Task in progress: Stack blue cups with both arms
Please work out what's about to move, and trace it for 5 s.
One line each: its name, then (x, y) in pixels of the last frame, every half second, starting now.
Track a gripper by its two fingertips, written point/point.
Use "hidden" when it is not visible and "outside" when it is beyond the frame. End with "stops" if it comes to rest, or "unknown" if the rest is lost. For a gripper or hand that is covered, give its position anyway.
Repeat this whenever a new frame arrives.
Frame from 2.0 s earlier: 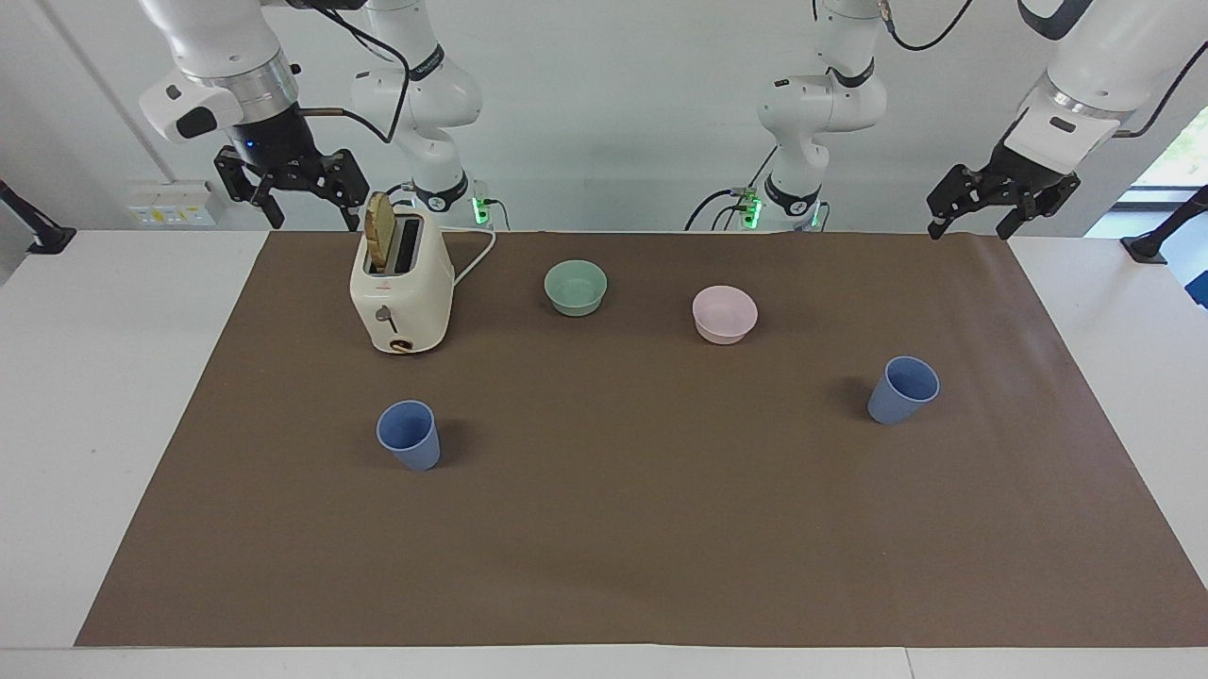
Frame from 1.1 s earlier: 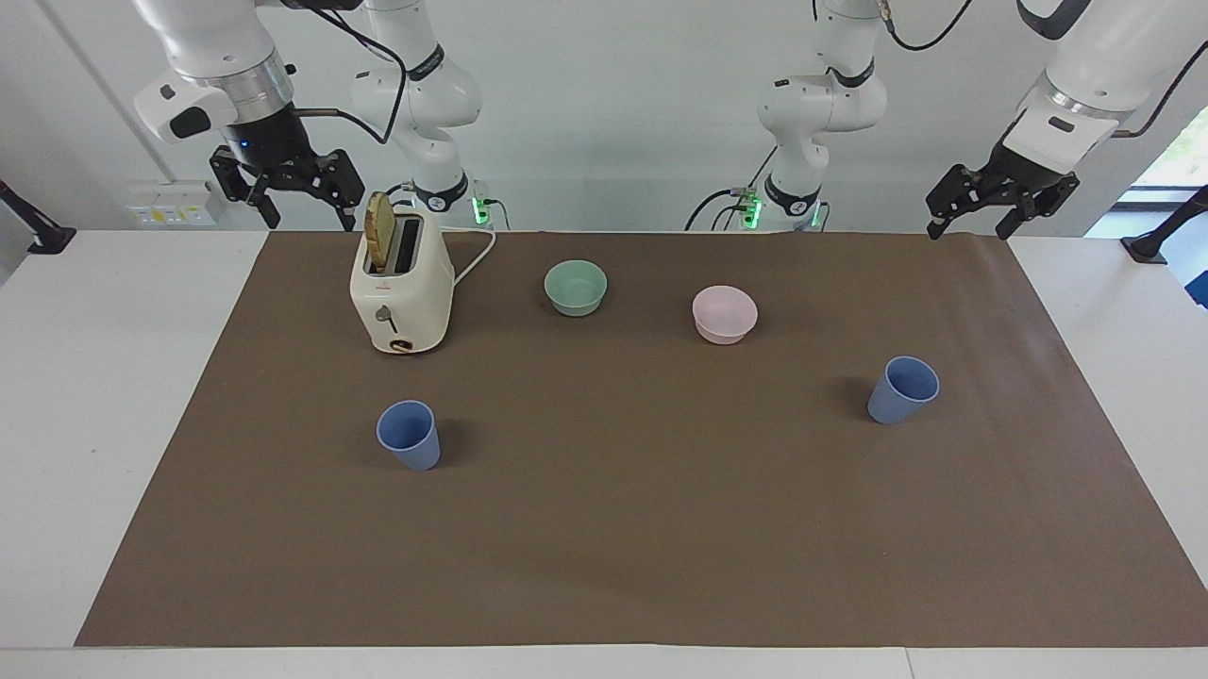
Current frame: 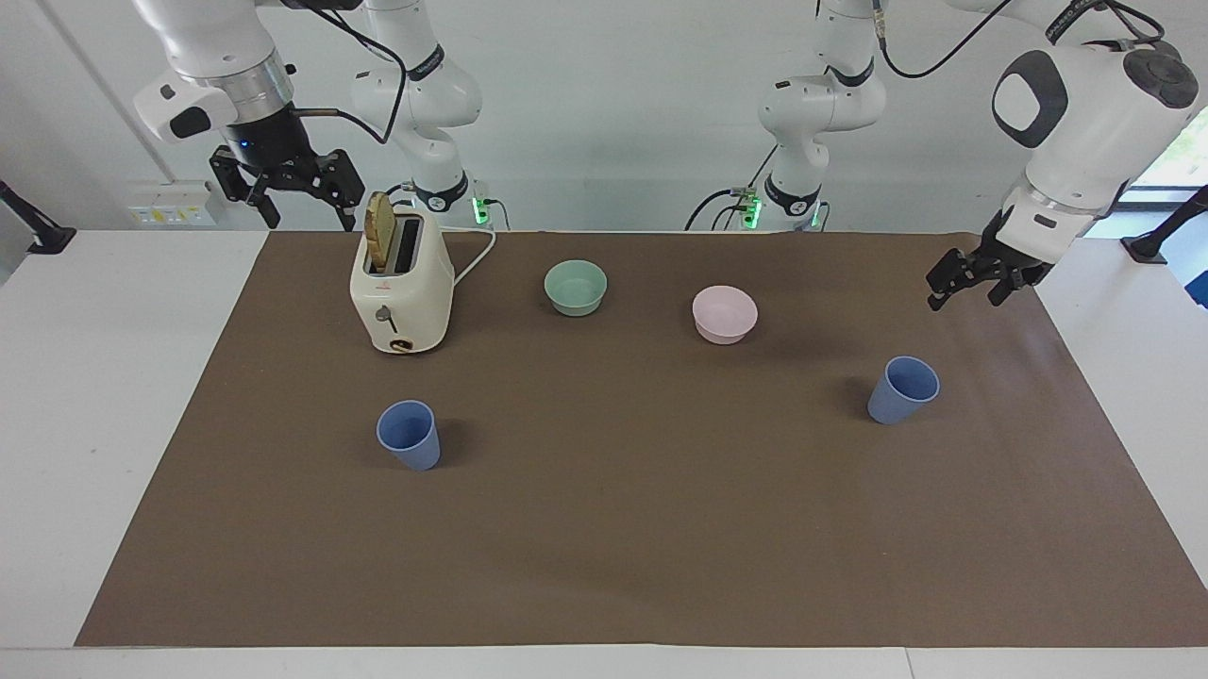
blue cup: (902, 389) (902, 389) (902, 389) (902, 389) (911, 394) (868, 387) (738, 390) (671, 393) (642, 394) stops
robot's left gripper: (937, 307)/(993, 302) (941, 352)/(992, 344) (933, 393)/(977, 381) (916, 393)/(946, 384) (930, 390)/(931, 389) (898, 382)/(900, 381) (752, 378)/(753, 377) (685, 391)/(687, 391) (656, 388)/(657, 388) (650, 397)/(661, 392) (669, 389)/(714, 368)
robot's right gripper: (278, 223)/(348, 227) (278, 223)/(348, 227) (278, 223)/(348, 227) (278, 223)/(348, 227) (278, 223)/(348, 226) (274, 223)/(344, 228) (280, 242)/(350, 245) (282, 319)/(353, 322) (309, 395)/(377, 395) (339, 426)/(402, 425) (351, 431)/(408, 428)

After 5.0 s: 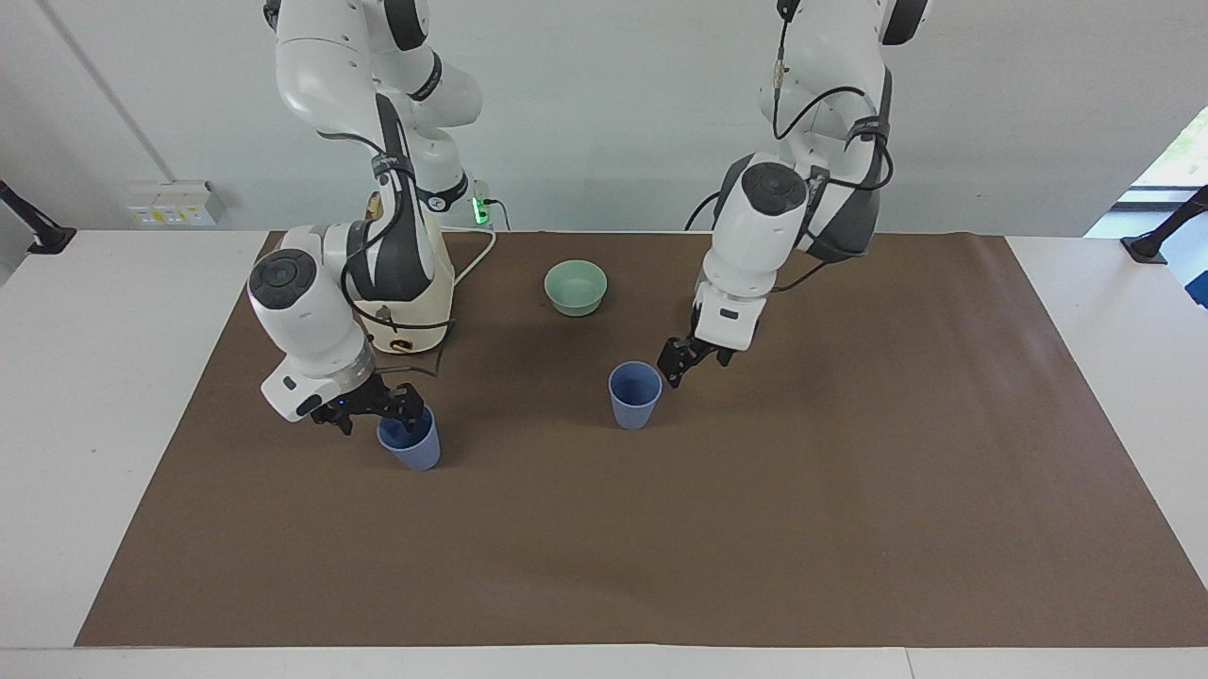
blue cup: (408, 434) (408, 434) (403, 429) (478, 401) (596, 352) (633, 357) (641, 355) (637, 360) (636, 386) stops
robot's left gripper: (676, 384)/(722, 364) (823, 336)/(872, 320) (918, 303)/(973, 300) (943, 257)/(1007, 259) (955, 228)/(1021, 231) stops
robot's right gripper: (351, 430)/(408, 427) (366, 426)/(400, 424) (378, 425)/(381, 425) (431, 396)/(435, 396) (573, 340)/(577, 340) (607, 347)/(611, 347) (614, 344)/(617, 344) (610, 350)/(613, 350) (602, 356)/(619, 356) (557, 347)/(617, 348) (431, 292)/(495, 300)

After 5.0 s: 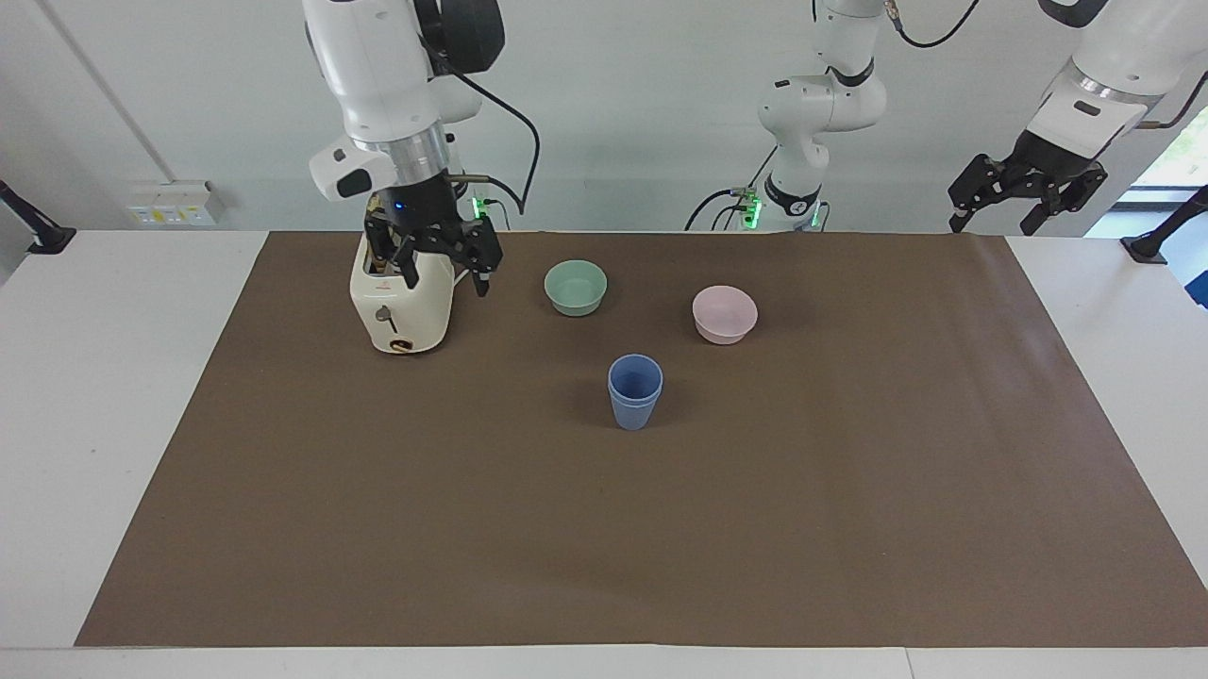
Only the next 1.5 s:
robot's right gripper: (420, 287)/(484, 295) (351, 265)/(420, 272) (311, 248)/(381, 254) (314, 232)/(383, 238)

